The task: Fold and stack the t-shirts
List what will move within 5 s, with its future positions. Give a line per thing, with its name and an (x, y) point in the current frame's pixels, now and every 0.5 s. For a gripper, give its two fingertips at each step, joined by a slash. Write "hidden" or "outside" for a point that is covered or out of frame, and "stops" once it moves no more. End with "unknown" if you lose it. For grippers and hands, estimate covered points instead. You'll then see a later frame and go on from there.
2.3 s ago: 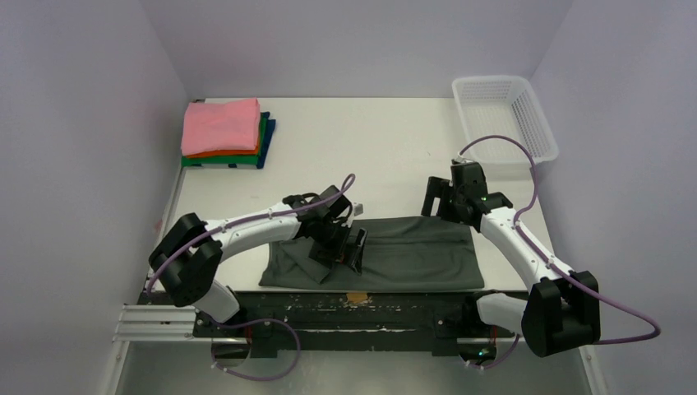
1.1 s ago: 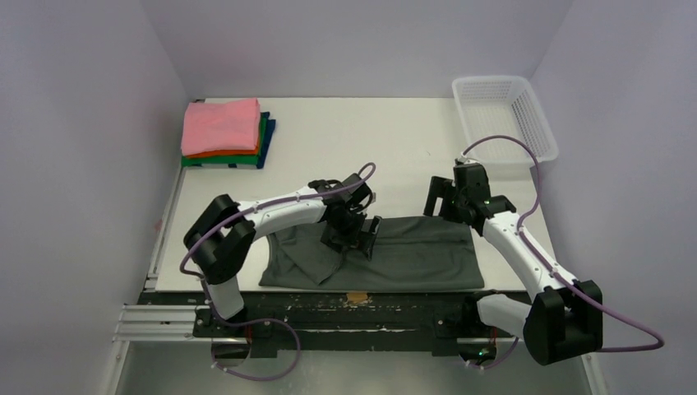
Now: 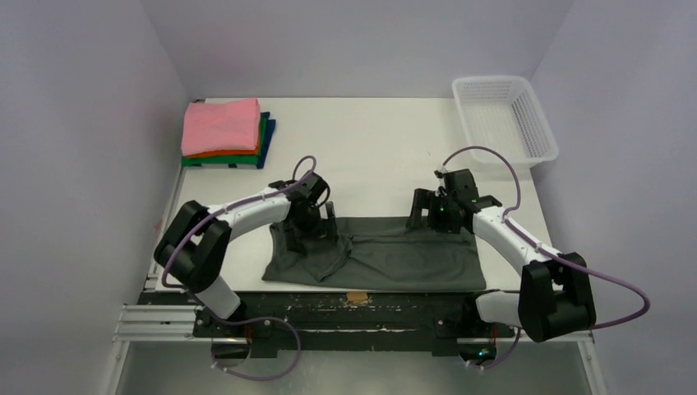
dark grey t-shirt: (376, 254) (386, 238) (396, 225) (396, 216) (374, 207) (353, 207) (347, 210) (347, 210) (352, 205) (361, 195) (362, 193)
robot's left gripper: (306, 252)/(335, 243) (324, 200)/(350, 189) (340, 177)/(362, 162) (356, 160)/(375, 144) (348, 129)/(361, 110) (345, 121)/(357, 102) (337, 108)/(357, 94) (287, 162)/(313, 152) (286, 218)/(311, 207) (298, 240)/(324, 232) (310, 266)/(327, 262)
robot's right gripper: (408, 225)/(433, 229) (407, 216)/(433, 221) (409, 213)/(435, 219) (407, 222)/(432, 230) (360, 216)/(384, 223) (332, 227)/(355, 235) (342, 215)/(368, 220) (329, 159)/(353, 158) (335, 150)/(357, 150) (358, 140)/(380, 141) (385, 183)/(409, 184)

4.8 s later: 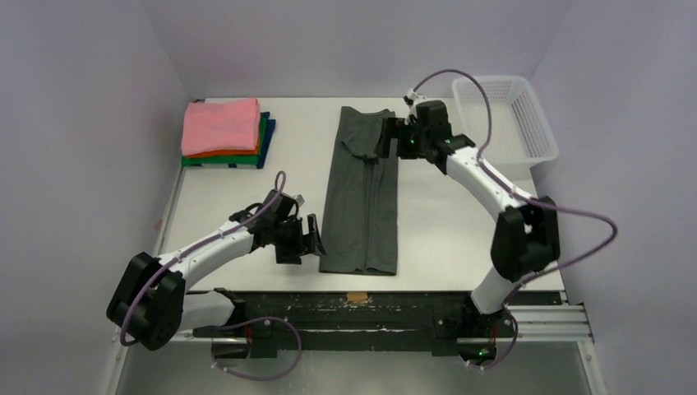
dark grey t-shirt: (362, 193) (362, 193) (362, 195) (363, 189) (365, 174) (365, 166) (365, 165) (365, 165) (365, 165) (364, 172) (362, 190)
robot's left gripper: (303, 262)/(325, 255) (323, 272)/(328, 271) (330, 274)/(330, 274) (336, 257)/(336, 257) (340, 192)/(340, 192) (339, 168)/(339, 168) (317, 167)/(340, 158) (314, 212)/(331, 204) (333, 211)/(334, 211) (327, 231)/(327, 231) (330, 226)/(330, 226)
robot's right gripper: (376, 151)/(401, 151) (384, 259)/(404, 258) (388, 272)/(389, 272) (382, 243)/(382, 243) (391, 192)/(391, 192) (392, 172)/(393, 173) (387, 160)/(408, 167) (393, 209)/(408, 214) (392, 210)/(397, 212) (397, 230)/(397, 230) (396, 235)/(396, 235)

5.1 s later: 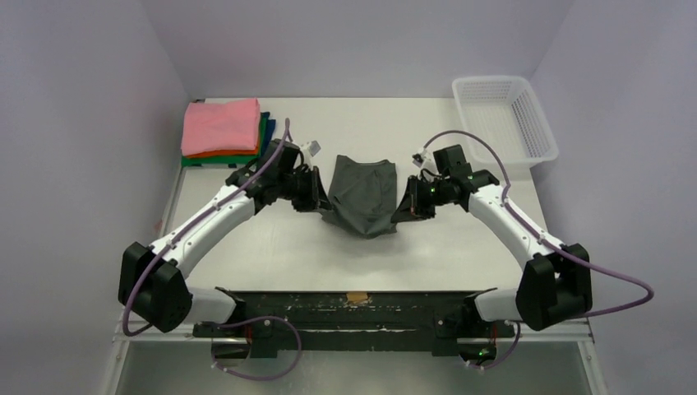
dark grey t-shirt: (362, 195) (363, 185) (363, 179) (363, 174) (363, 171) (373, 173) (362, 170) (314, 153) (277, 127) (249, 112) (229, 112)
robot's left gripper: (333, 209)/(333, 209) (335, 157)/(335, 157) (342, 140)/(342, 140) (323, 154)/(344, 143) (324, 169)/(347, 161) (347, 176)/(358, 173) (349, 171)/(350, 170) (300, 141)/(300, 142) (273, 109)/(273, 109) (237, 99)/(238, 99) (218, 99)/(218, 99)
robot's right gripper: (393, 220)/(393, 220) (401, 175)/(401, 175) (400, 154)/(400, 154) (395, 143)/(411, 151) (384, 149)/(401, 155) (392, 162)/(410, 167) (405, 153)/(425, 158) (416, 153)/(442, 160) (423, 147)/(450, 155) (423, 147)/(451, 156) (424, 153)/(451, 162)

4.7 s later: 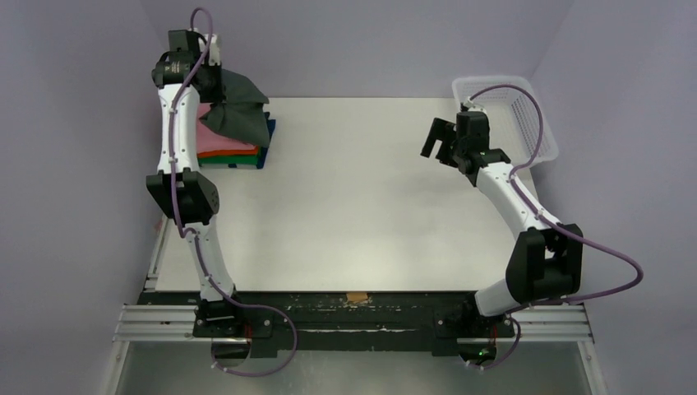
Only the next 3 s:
dark grey t-shirt: (236, 109) (224, 114) (217, 120) stops
robot's left gripper: (224, 100)/(225, 100) (206, 104)/(206, 104) (174, 101)/(198, 102) (171, 100)/(203, 94) (246, 123)/(268, 113) (269, 148)/(289, 135) (259, 133)/(286, 132)
robot's right gripper: (424, 148)/(452, 157) (424, 156)/(451, 165) (424, 153)/(451, 162) (427, 152)/(454, 161) (430, 160)/(458, 169) (432, 162)/(460, 171) (441, 150)/(470, 161)

